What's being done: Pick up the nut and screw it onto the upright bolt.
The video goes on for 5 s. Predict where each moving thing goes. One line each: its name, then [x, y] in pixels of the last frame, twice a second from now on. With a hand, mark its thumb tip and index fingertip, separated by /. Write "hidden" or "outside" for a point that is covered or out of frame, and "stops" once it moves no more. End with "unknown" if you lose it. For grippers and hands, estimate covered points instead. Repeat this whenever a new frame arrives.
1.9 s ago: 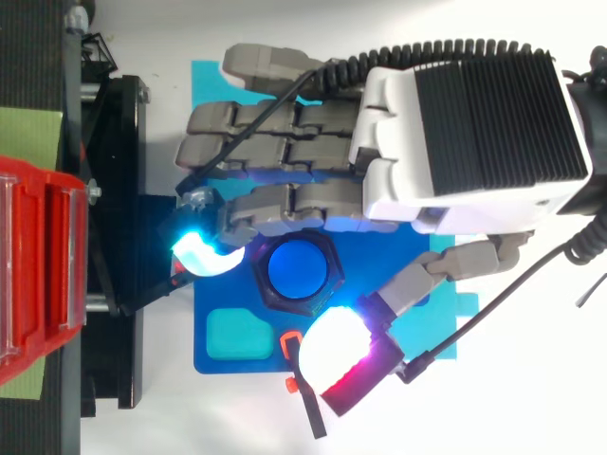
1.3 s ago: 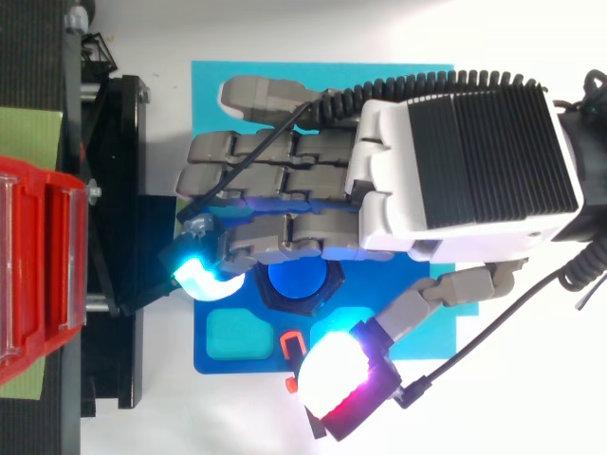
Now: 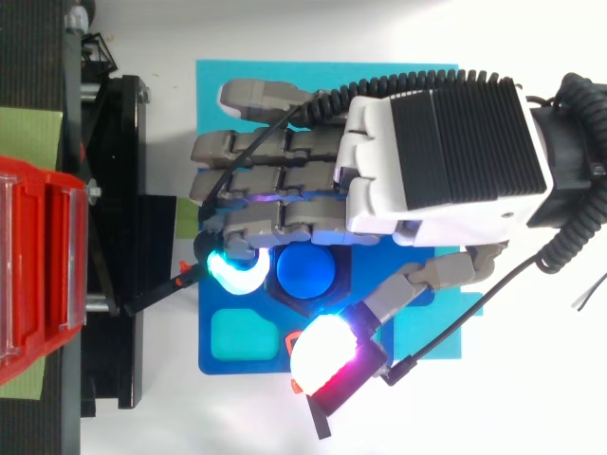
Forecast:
five-fingered robot hand: [309, 368]/[234, 275] [312, 348]/[246, 253] [316, 328]/[258, 231] [317, 310]/[273, 219] [311, 296]/[237, 184] [322, 303]/[188, 197] [321, 345]/[196, 242] [321, 357]/[218, 261] [324, 322]/[260, 239] [326, 288]/[302, 217] [324, 254]/[313, 191]

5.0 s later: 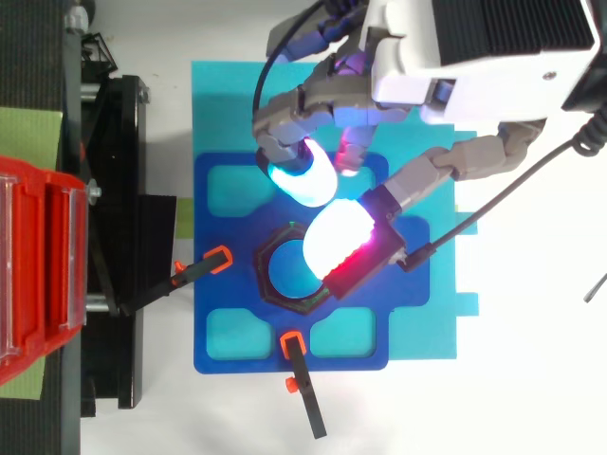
five-fingered robot hand: [324, 254]/[313, 191] [323, 257]/[232, 158] [319, 334]/[185, 235] [321, 386]/[187, 293] [324, 384]/[197, 295] [325, 373]/[203, 287] [329, 358]/[212, 276] [328, 356]/[228, 271] [326, 331]/[242, 248] [328, 301]/[261, 228] [330, 279]/[304, 202]

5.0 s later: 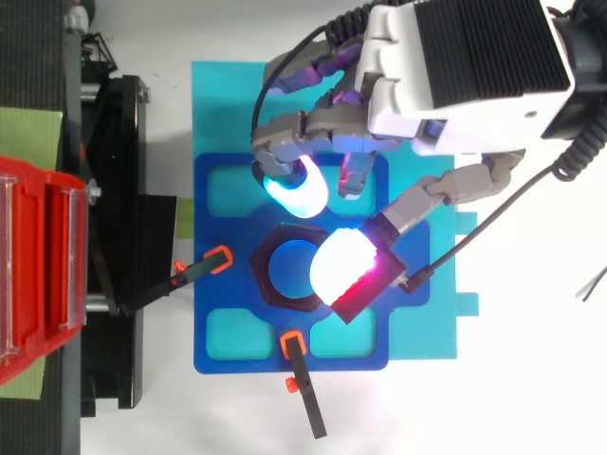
five-fingered robot hand: [330, 279]/[304, 202] [328, 302]/[262, 219] [325, 325]/[220, 236] [324, 345]/[188, 251] [327, 347]/[196, 258] [330, 350]/[203, 265] [333, 353]/[208, 269] [335, 356]/[211, 272] [337, 353]/[219, 268] [337, 342]/[232, 254] [337, 331]/[246, 240]

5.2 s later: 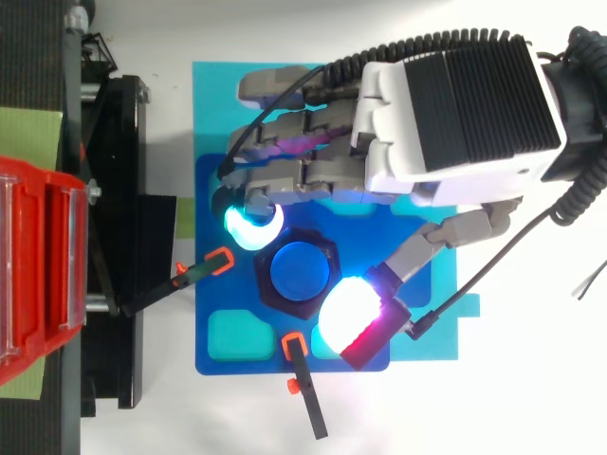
five-fingered robot hand: [337, 327]/[251, 234] [338, 317]/[270, 220] [341, 293]/[291, 207] [344, 265]/[313, 194] [342, 280]/[275, 202] [340, 295]/[238, 209] [338, 311]/[229, 224] [338, 317]/[243, 232] [339, 313]/[254, 228] [340, 292]/[279, 212] [339, 279]/[298, 197]

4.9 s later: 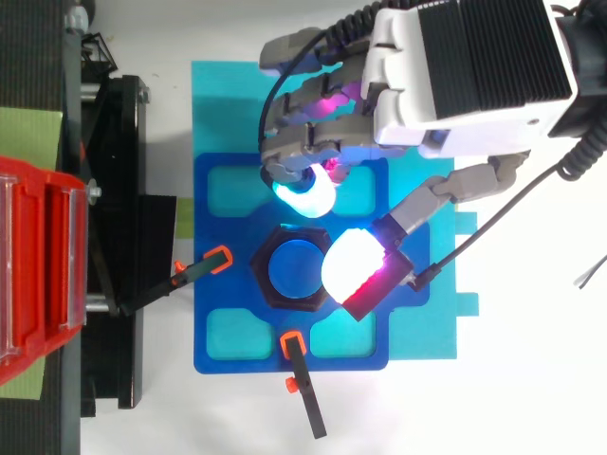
five-fingered robot hand: [340, 279]/[312, 202] [338, 280]/[240, 177] [336, 306]/[233, 200] [334, 324]/[242, 218] [336, 315]/[264, 213] [337, 287]/[281, 193] [340, 268]/[272, 173] [350, 271]/[221, 149] [358, 303]/[220, 183] [361, 342]/[225, 227] [361, 347]/[234, 226]

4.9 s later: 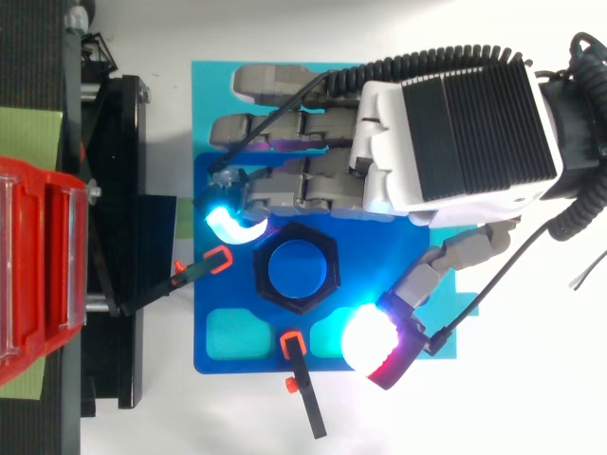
five-fingered robot hand: [360, 349]/[230, 227] [361, 338]/[249, 221] [361, 327]/[267, 214] [360, 315]/[272, 204] [357, 317]/[247, 201] [357, 335]/[236, 220] [357, 344]/[245, 231] [355, 333]/[256, 223] [356, 319]/[276, 212] [357, 321]/[278, 211] [356, 329]/[266, 216]

